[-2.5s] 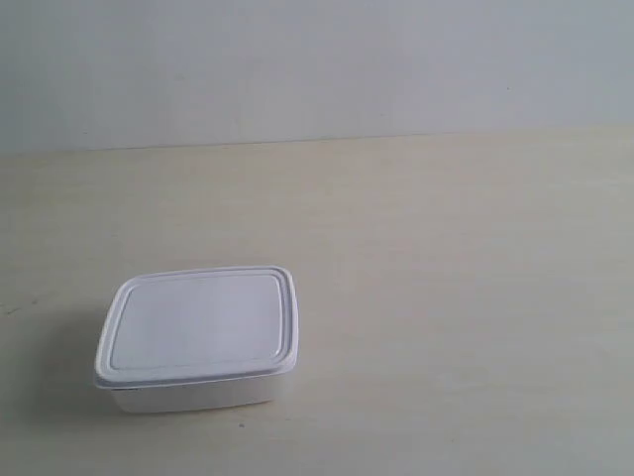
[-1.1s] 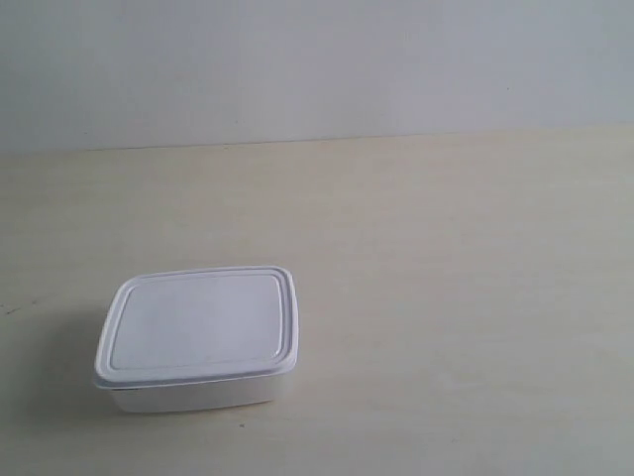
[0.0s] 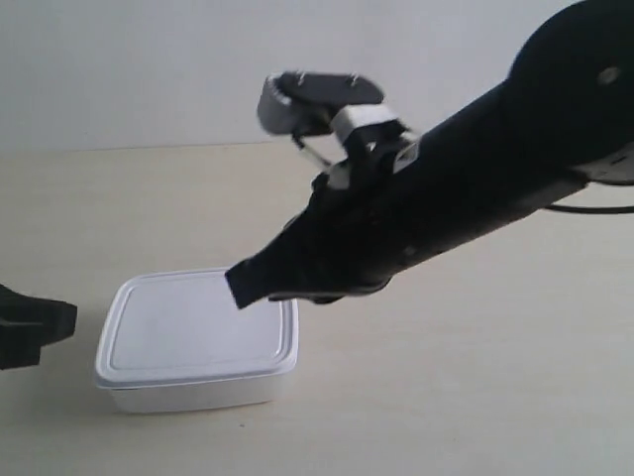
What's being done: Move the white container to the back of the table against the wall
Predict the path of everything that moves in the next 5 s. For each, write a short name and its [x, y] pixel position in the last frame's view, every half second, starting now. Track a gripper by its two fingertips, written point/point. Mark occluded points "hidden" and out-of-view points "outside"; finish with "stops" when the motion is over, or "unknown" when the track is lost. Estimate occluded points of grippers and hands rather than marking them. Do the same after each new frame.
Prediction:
white lidded container: [197, 339] [197, 339] [197, 339] [199, 338] [202, 315] [210, 293] [220, 280] [231, 270] [237, 259] [242, 243] [247, 228]
robot's left gripper: [74, 318]/[75, 318] [103, 401]/[104, 401] [121, 431]/[122, 431] [129, 414]/[129, 414] [133, 379]/[134, 379] [143, 347]/[143, 347] [155, 328]/[156, 328] [173, 316]/[174, 316] [192, 302]/[192, 302] [206, 286]/[207, 286] [199, 261]/[199, 261]
robot's right gripper: [264, 288]/[265, 288] [241, 401]/[241, 401] [259, 423]/[260, 423] [258, 409]/[258, 408] [250, 367]/[251, 367] [255, 337]/[255, 337] [262, 321]/[262, 321] [261, 313]/[262, 313] [283, 305]/[284, 305] [288, 279]/[289, 279] [282, 267]/[283, 267]

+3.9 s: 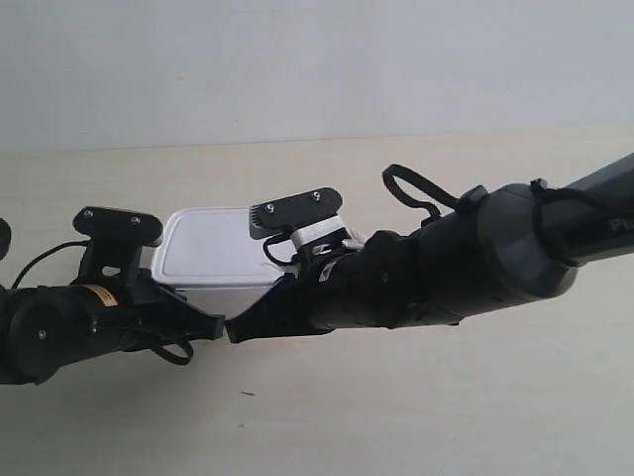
white lidded container: [236, 262] [241, 246] [246, 231] [250, 215] [254, 201] [258, 187] [259, 179] [260, 170] [260, 165] [262, 160] [265, 155]
robot's left gripper: [188, 306]/[189, 306] [206, 292]/[206, 292] [194, 265]/[194, 265] [212, 252]/[213, 252] [217, 235]/[218, 235] [223, 221]/[224, 221] [231, 204]/[231, 204] [242, 211]/[243, 211] [240, 202]/[240, 202] [245, 195]/[245, 195] [251, 187]/[251, 187]
robot's right gripper: [277, 307]/[277, 307] [290, 283]/[291, 283] [286, 270]/[286, 270] [297, 253]/[297, 252] [298, 239]/[298, 239] [299, 224]/[299, 224] [294, 221]/[295, 221] [299, 199]/[299, 198] [296, 194]/[296, 194] [303, 184]/[303, 184] [317, 166]/[317, 166]

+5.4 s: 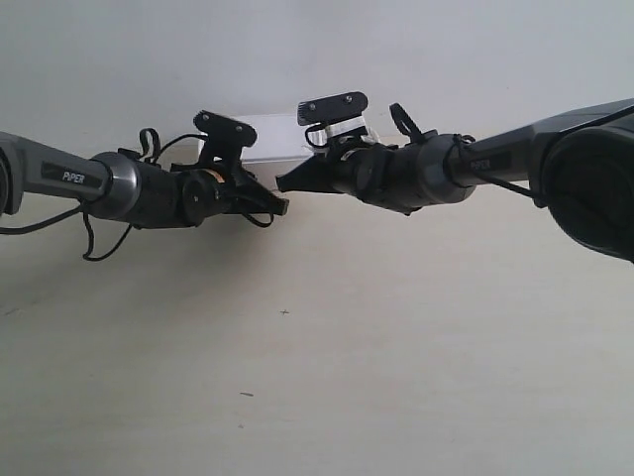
robot's left gripper: [257, 186]/[257, 186] [263, 181]/[263, 181] [256, 176]/[256, 176] [252, 188]/[252, 188] [188, 144]/[189, 145] outside outside outside outside outside outside
robot's right gripper: [317, 164]/[318, 164] [315, 163]/[316, 163] [315, 166]/[315, 165] [306, 172]/[307, 172] [334, 158]/[334, 158] outside outside stops

